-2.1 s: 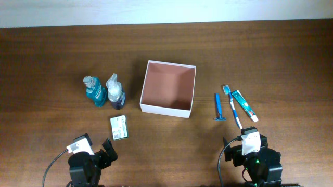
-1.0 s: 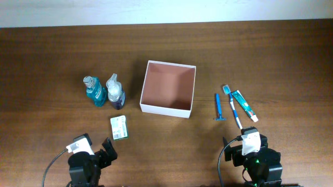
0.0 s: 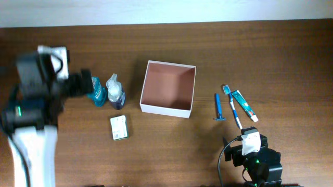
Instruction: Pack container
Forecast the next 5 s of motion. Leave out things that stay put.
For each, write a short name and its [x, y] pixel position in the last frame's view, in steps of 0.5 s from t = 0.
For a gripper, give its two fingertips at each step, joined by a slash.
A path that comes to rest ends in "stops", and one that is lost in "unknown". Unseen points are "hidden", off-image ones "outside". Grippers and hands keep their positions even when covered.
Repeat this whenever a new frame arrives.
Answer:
teal mouthwash bottle: [95, 91] [95, 91] [95, 91] [88, 82] [79, 70] [139, 61] [175, 75] [183, 82] [178, 82] [166, 86] [166, 86]
robot's left gripper: [54, 78]/[87, 75] [72, 72]/[99, 72] [82, 80]/[101, 82] [90, 87]/[98, 88] [73, 61]/[84, 61] [127, 48]/[138, 51] [173, 63]/[182, 66] [178, 72]/[191, 76] [173, 55]/[193, 62] [151, 42]/[175, 46] [111, 47]/[131, 44]

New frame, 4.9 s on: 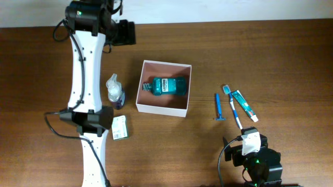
clear pump bottle with purple liquid: [116, 92] [116, 92] [116, 92] [116, 92] [119, 92] [139, 89] [159, 85] [174, 89] [180, 91] stops
robot's left gripper: [112, 43]/[134, 40] [101, 43]/[124, 42] [100, 76]/[123, 76] [107, 92]/[124, 93] [110, 93]/[120, 93] [104, 74]/[116, 75] [151, 68]/[162, 72] [176, 86]/[185, 91] [156, 76]/[174, 84] [103, 70]/[127, 73] [107, 117]/[128, 116]

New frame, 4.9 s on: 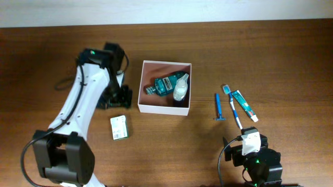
green and white soap carton: [119, 127] [119, 127] [120, 131] [140, 89] [154, 75] [151, 81] stops
robot's left gripper: [106, 110]/[127, 109] [112, 129]/[131, 125] [115, 137]/[127, 134] [119, 86]/[132, 85] [147, 76]/[159, 79] [142, 73]/[165, 79] [80, 62]/[109, 58] [31, 73]/[64, 61] stops
robot's right gripper: [224, 139]/[248, 132] [224, 139]/[248, 132] [224, 139]/[248, 132] [224, 139]/[248, 132] [224, 139]/[248, 132] [224, 139]/[248, 132] [224, 139]/[248, 132] [223, 135]/[248, 128] [208, 133]/[227, 117] [209, 104]/[231, 100] [219, 90]/[241, 93]

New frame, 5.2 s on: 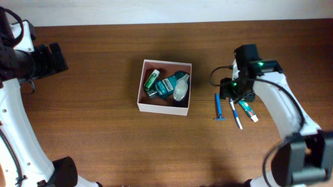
blue razor: [219, 108] [219, 108] [218, 108] [214, 100] [175, 89] hidden [163, 100] stops
blue and white toothbrush: [233, 106] [233, 106] [233, 106] [233, 106] hidden [233, 106] [233, 106] [233, 106] [231, 107] [230, 108] [218, 102]
toothpaste tube: [245, 105] [245, 105] [245, 105] [245, 105] hidden [245, 105] [245, 105] [245, 105] [245, 106] [246, 106] [251, 108]
robot's right gripper: [221, 97]/[237, 99] [214, 108]/[227, 109] [212, 110]/[219, 111] [218, 100]/[219, 100] [182, 93]/[183, 93] [154, 87]/[155, 87] [170, 73]/[184, 70] [229, 76]/[248, 81] [224, 105]/[241, 109] [228, 114]/[230, 114] [230, 100]/[230, 100]

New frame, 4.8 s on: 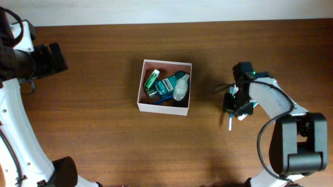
blue and white toothbrush: [231, 108] [192, 90] [162, 78] [164, 86] [174, 91] stops
toothpaste tube: [251, 108] [251, 107] [251, 107] [251, 107] [251, 107] [251, 107] [251, 107] [249, 108] [212, 82] [170, 71] hidden
robot's right gripper: [230, 115]/[230, 115] [198, 83]/[198, 83] [160, 85]/[160, 85] [157, 88]/[169, 84] [202, 69]/[219, 68] [241, 94]/[254, 101] [241, 106]/[250, 113] [244, 115]/[245, 116] [212, 85]/[214, 85] [157, 87]/[164, 86] [153, 86]/[166, 82]

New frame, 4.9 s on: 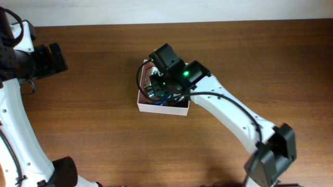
robot's left gripper: [31, 73]/[64, 61] [31, 73]/[64, 61] [31, 73]/[64, 61] [31, 73]/[64, 61] [31, 73]/[64, 61] [31, 73]/[64, 61] [31, 73]/[64, 61] [36, 85]/[70, 73] [39, 110]/[74, 100] [77, 138]/[104, 131] [85, 141]/[111, 135]
robot's right gripper: [153, 86]/[165, 83] [157, 79]/[187, 66] [219, 57]/[258, 54] [287, 103]/[328, 112] [249, 125]/[277, 130] [236, 131]/[261, 135] stops

